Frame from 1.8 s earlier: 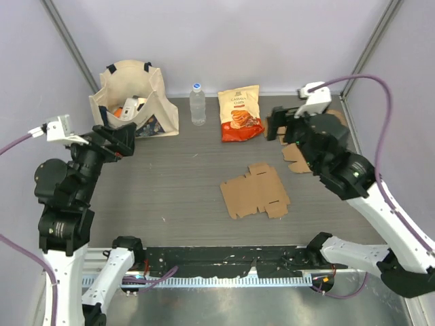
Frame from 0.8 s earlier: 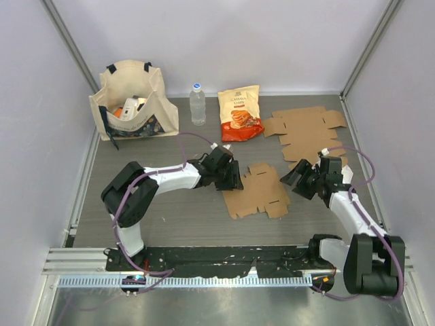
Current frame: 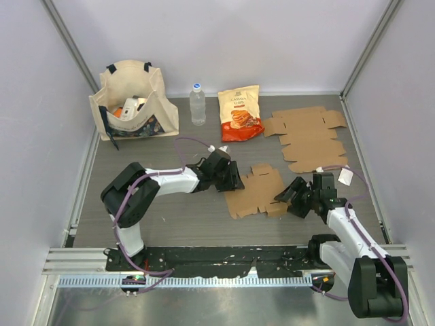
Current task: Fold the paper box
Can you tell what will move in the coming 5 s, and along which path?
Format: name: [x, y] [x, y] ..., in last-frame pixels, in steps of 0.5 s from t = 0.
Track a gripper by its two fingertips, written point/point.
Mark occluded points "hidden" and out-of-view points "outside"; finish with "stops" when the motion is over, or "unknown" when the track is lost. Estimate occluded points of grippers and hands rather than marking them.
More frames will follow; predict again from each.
small brown cardboard box blank: [256, 192] [254, 188] [254, 187] [253, 185] [246, 176] [239, 166] [232, 170] [226, 186] [219, 202] [219, 204] [219, 210]
robot's left gripper: [235, 189]/[244, 187] [235, 188]/[244, 186] [227, 188]/[243, 188] [250, 183]/[268, 201] [267, 182]/[276, 195] [263, 179]/[263, 179] [202, 150]/[202, 150] [210, 181]/[211, 181] [214, 183]/[214, 183] [181, 177]/[193, 176] [202, 169]/[211, 169]
robot's right gripper: [275, 198]/[285, 208] [271, 193]/[278, 200] [275, 189]/[276, 190] [277, 183]/[277, 184] [280, 189]/[281, 190] [272, 164]/[282, 175] [262, 136]/[274, 131] [229, 176]/[233, 163] [229, 184]/[229, 179] [231, 182]/[231, 182] [230, 193]/[230, 193]

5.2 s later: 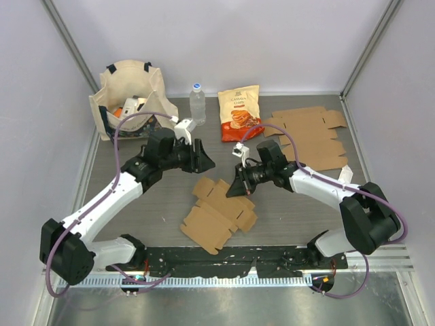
small brown cardboard box blank: [218, 214] [214, 215] [213, 211] [214, 200] [213, 199] [211, 197] [211, 186] [215, 184] [221, 192] [226, 200] [225, 200]
robot's left gripper: [207, 163]/[215, 164] [213, 177]/[216, 179] [214, 172]/[216, 174] [177, 170]/[187, 173] [187, 186]/[193, 186] [196, 185]/[198, 185] [175, 181]/[189, 181] [194, 177]/[205, 177] [208, 166]/[215, 167] [214, 169]/[219, 170] [213, 169]/[216, 170]
robot's right gripper: [227, 195]/[227, 195] [222, 192]/[222, 192] [221, 188]/[221, 188] [223, 181]/[224, 181] [223, 180]/[223, 180] [222, 177]/[222, 177] [219, 170]/[219, 169] [227, 174]/[227, 174] [229, 179]/[229, 179] stops

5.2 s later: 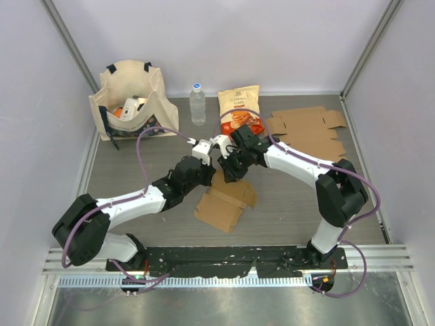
small brown cardboard box blank: [225, 200] [228, 192] [228, 191] [227, 190] [225, 189] [225, 189] [226, 191] [227, 190] stops
robot's left gripper: [214, 169]/[215, 169] [207, 167]/[208, 167] [207, 167]/[208, 167] [206, 167]/[206, 167] [205, 167]/[206, 167] [195, 167]/[209, 169] [169, 185]/[181, 181] [191, 188]/[197, 187] [204, 189]/[210, 188] [202, 188]/[209, 188] [204, 189]/[211, 191]
robot's right gripper: [226, 181]/[228, 179] [241, 153]/[261, 160] [229, 160]/[235, 174] [226, 162]/[229, 175] [224, 163]/[225, 168] [223, 166]/[223, 166] [223, 170]/[223, 171] [225, 170]/[225, 170] [224, 170]/[224, 170] [225, 173]/[225, 173] [225, 174]/[225, 174]

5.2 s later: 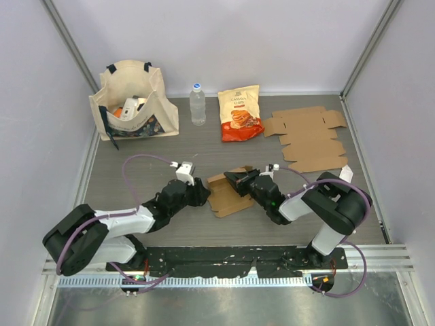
robot's left gripper: [202, 189]/[209, 191] [199, 190]/[208, 191] [198, 185]/[207, 187] [198, 186]/[210, 188] [204, 184]/[215, 187] [206, 180]/[211, 181] [207, 177]/[208, 177] [207, 177]/[208, 177] [190, 191]/[207, 190] [188, 195]/[200, 197] [196, 190]/[205, 192]

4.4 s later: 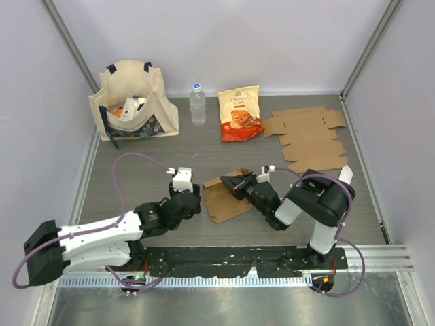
robot's left gripper: [188, 195]/[200, 196] [196, 190]/[205, 193] [203, 186]/[207, 186] [205, 181]/[206, 181] [204, 180]/[205, 180] [194, 188]/[211, 187] [198, 164]/[221, 168] [210, 168]/[227, 174] [206, 165]/[225, 171] [193, 177]/[209, 180] [194, 187]/[209, 189]
robot's right gripper: [221, 178]/[221, 178] [221, 178]/[221, 179] [222, 177]/[222, 177] [224, 175]/[224, 175] [224, 175]/[224, 175] [223, 175]/[224, 176] [230, 179]/[244, 185] [245, 199]/[258, 204] [246, 204]/[253, 206] [254, 182]/[265, 183] [246, 172]/[258, 172]

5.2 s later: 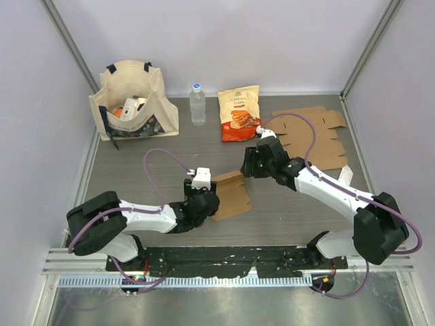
robot's left gripper: [196, 186]/[210, 187] [203, 184]/[212, 184] [206, 182]/[209, 182] [206, 181]/[207, 181] [205, 182]/[206, 182] [205, 181]/[206, 181] [203, 183]/[204, 182] stops
robot's right gripper: [242, 171]/[254, 170] [233, 172]/[240, 172] [234, 173]/[241, 173] [235, 173]/[242, 173] [237, 174]/[237, 174] [247, 172]/[256, 176] [249, 190]/[250, 190] [246, 182]/[246, 182] [239, 180]/[239, 180] [232, 184]/[232, 184] [243, 188]/[251, 189]

